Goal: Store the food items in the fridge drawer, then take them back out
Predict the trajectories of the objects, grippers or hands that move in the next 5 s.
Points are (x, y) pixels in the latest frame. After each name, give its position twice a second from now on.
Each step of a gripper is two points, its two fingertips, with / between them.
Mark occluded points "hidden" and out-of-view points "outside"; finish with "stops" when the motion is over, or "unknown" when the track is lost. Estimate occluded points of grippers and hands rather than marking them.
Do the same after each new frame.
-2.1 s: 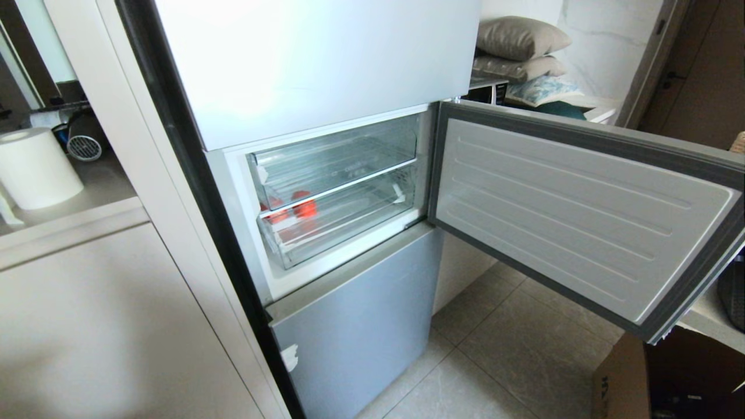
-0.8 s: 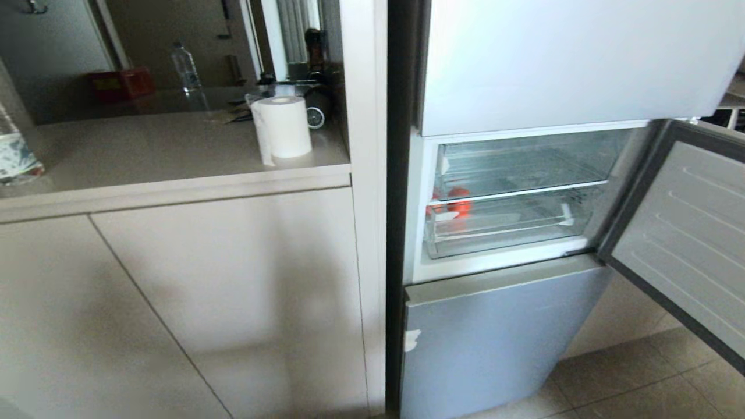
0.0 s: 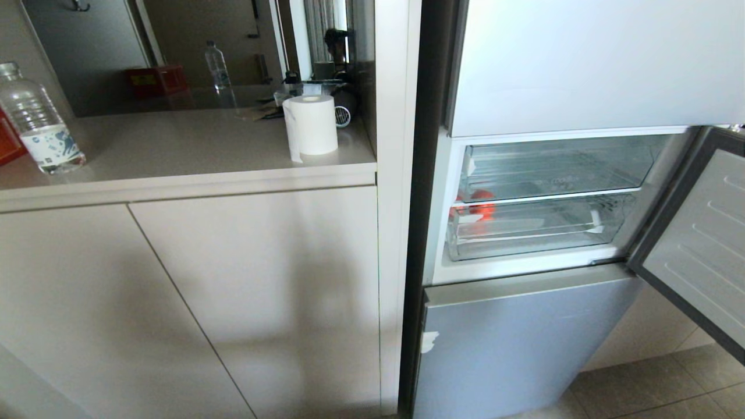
black robot gripper: outside (651, 317)/(700, 325) (591, 293)/(634, 297) (527, 268)/(565, 267) (476, 247)/(511, 242) (463, 239)/(500, 234) (455, 231)/(493, 226) (451, 226)/(489, 221) (447, 225)/(482, 220) (450, 224)/(467, 222) (453, 225)/(462, 224)

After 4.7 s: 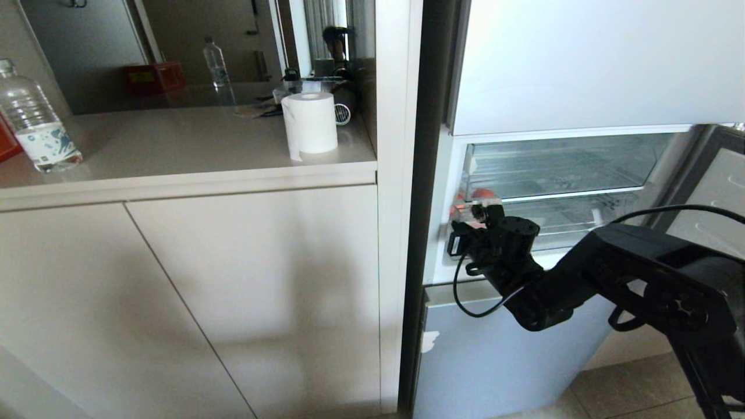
clear plastic fridge drawer: (537, 220) (540, 222) (555, 235) (563, 244) (563, 244) (563, 244) (563, 244) (571, 254) (574, 258) stops
orange-red bell pepper: (482, 206) (485, 207) (498, 220) (505, 229) (505, 229) (505, 229) (505, 229) (513, 239) (516, 242) stops
round red apple: (454, 206) (455, 207) (464, 219) (470, 227) (470, 227) (470, 227) (470, 227) (476, 236) stops
black robot gripper: (452, 222)/(461, 222) (454, 227)/(463, 226) (469, 248)/(479, 248) (483, 273)/(505, 270) (517, 257)/(559, 255) (539, 230)/(563, 227) (526, 226)/(544, 222) (536, 244)/(552, 236) (541, 232)/(554, 225) (526, 225)/(538, 218) (508, 230)/(518, 223)

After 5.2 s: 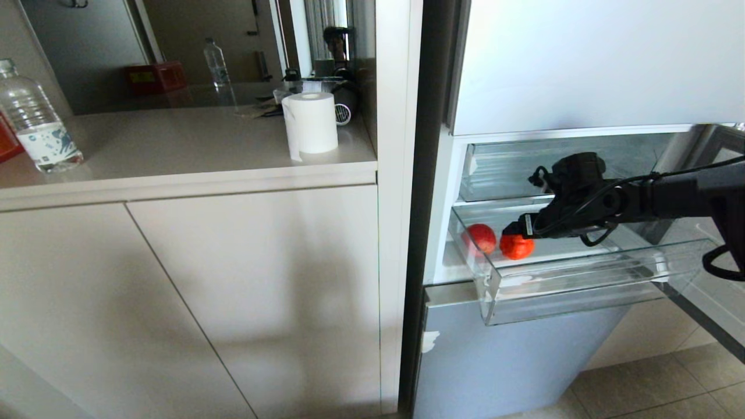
clear plastic fridge drawer: (575, 258) (575, 258) (575, 258) (575, 258) (575, 258) (575, 258) (575, 258) (575, 258) (566, 256) (521, 246) (432, 233)
orange-red bell pepper: (517, 243) (517, 243) (517, 242) (526, 234) (537, 225) hidden hidden hidden hidden hidden hidden
round red apple: (478, 240) (478, 240) (478, 240) (478, 240) (478, 240) (478, 240) (478, 240) (478, 240) (472, 239) (437, 236) (364, 235)
black robot gripper: (502, 234)/(511, 226) (496, 239)/(507, 230) (499, 241)/(509, 230) (508, 233)/(519, 224) (518, 225)/(529, 216) outside outside outside outside outside outside

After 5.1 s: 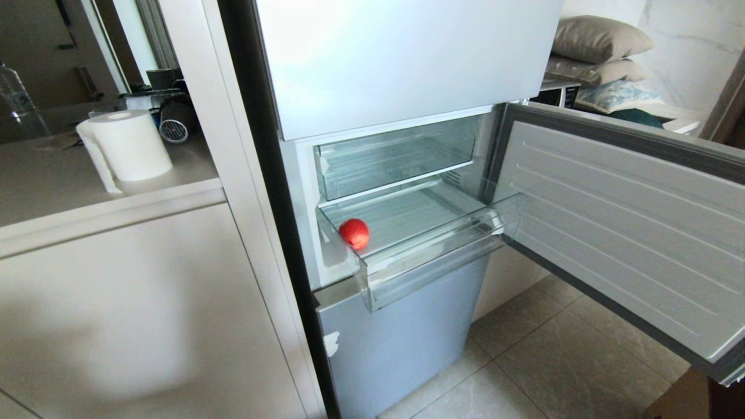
clear plastic fridge drawer: (420, 232) (424, 230) (424, 230) (424, 230) (424, 230) (424, 230) (424, 230) (424, 230) (434, 232) (472, 238) (521, 246)
round red apple: (354, 235) (356, 234) (356, 234) (356, 234) (356, 234) (356, 234) (356, 234) (356, 234) (365, 234) (397, 234) (437, 236)

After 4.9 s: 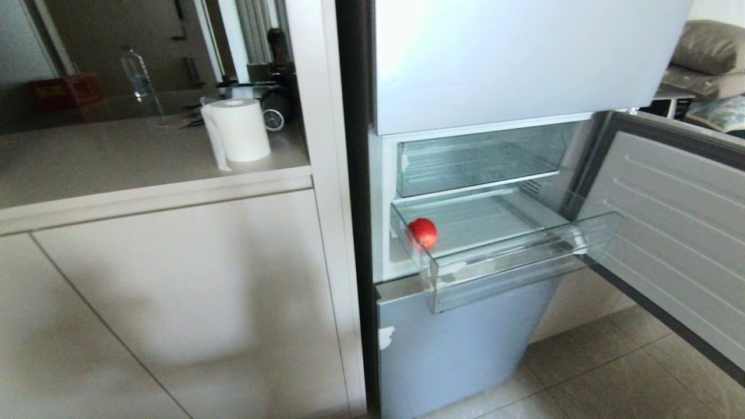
clear plastic fridge drawer: (501, 242) (573, 257) stops
round red apple: (421, 234) (476, 240) stops
black robot gripper: outside outside (682, 272)/(711, 275) (608, 238)/(631, 235) (537, 233)/(557, 229) (521, 239)/(538, 231) (530, 242)/(545, 234) (530, 241)/(545, 232) (517, 233)/(532, 226) (485, 234)/(499, 226) (467, 230)/(483, 222)

